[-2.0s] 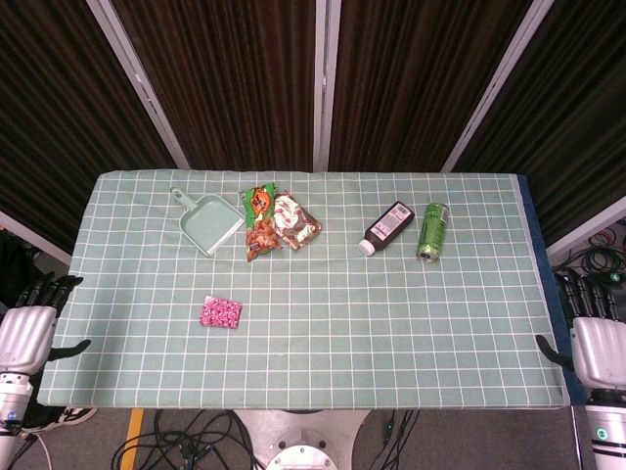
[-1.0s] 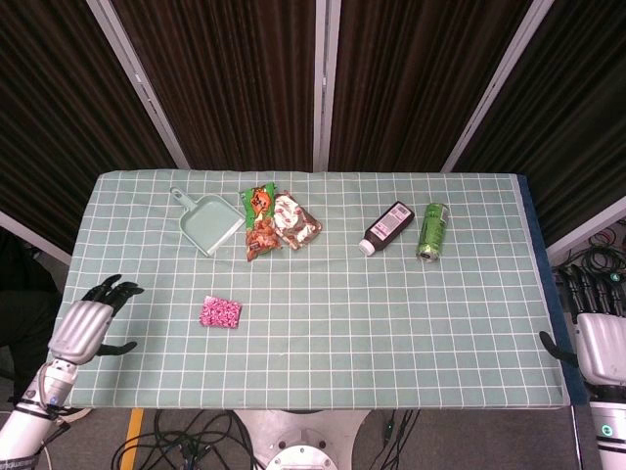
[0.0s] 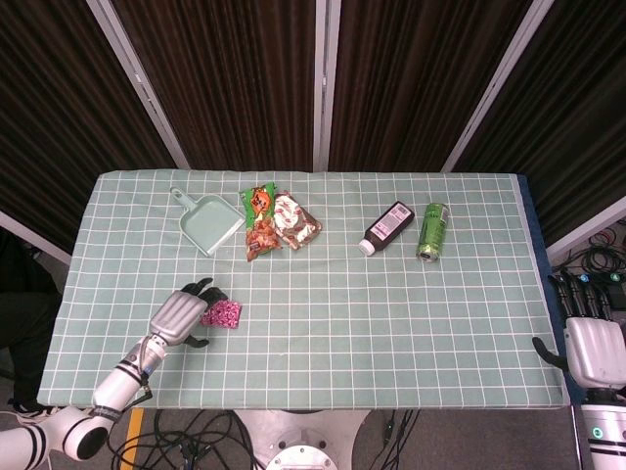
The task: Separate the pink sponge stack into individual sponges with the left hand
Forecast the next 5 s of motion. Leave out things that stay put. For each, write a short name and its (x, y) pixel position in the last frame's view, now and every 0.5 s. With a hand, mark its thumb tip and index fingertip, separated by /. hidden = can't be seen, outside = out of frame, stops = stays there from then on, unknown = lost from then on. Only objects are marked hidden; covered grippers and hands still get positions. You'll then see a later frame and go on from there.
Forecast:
pink patterned sponge: (220, 311) (220, 311) (220, 311) (220, 311) (220, 311) (221, 311) (221, 311) (218, 307) (200, 295) (176, 285) (182, 288)
left robot hand: (208, 342)/(227, 298) (223, 336)/(240, 296) (219, 331)/(234, 296) (218, 329)/(231, 297) (218, 328)/(230, 297) (219, 326)/(230, 298) (220, 326)/(230, 298) (216, 322)/(226, 294) (198, 310)/(206, 283) (176, 300)/(182, 269) (186, 310)/(196, 261)

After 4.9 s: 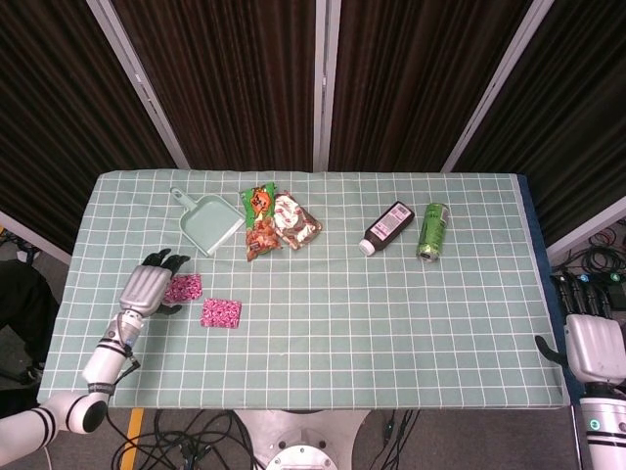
pink patterned sponge: (221, 313) (221, 313) (221, 313) (221, 313) (221, 313) (221, 313) (222, 313) (221, 311) (215, 308) (193, 309) (164, 330)
left robot hand: (181, 306)/(190, 258) (205, 325)/(219, 277) (224, 335)/(239, 290) (218, 331)/(231, 293) (218, 329)/(229, 294) (219, 327)/(229, 296) (220, 326)/(227, 297) (219, 325)/(226, 297) (214, 323)/(220, 296) (191, 324)/(196, 298) (158, 341)/(159, 313)

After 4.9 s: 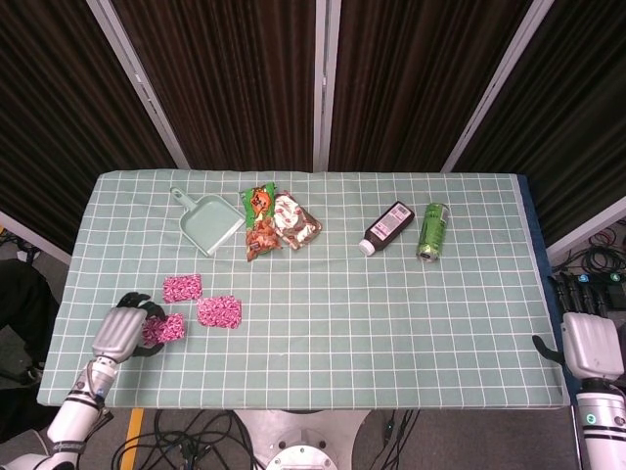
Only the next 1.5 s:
pink patterned sponge: (163, 329) (166, 332) (170, 336) (172, 339)
left robot hand: (162, 344)/(164, 317) (140, 333)/(138, 295) (118, 322)/(111, 272) (101, 313)/(90, 254)

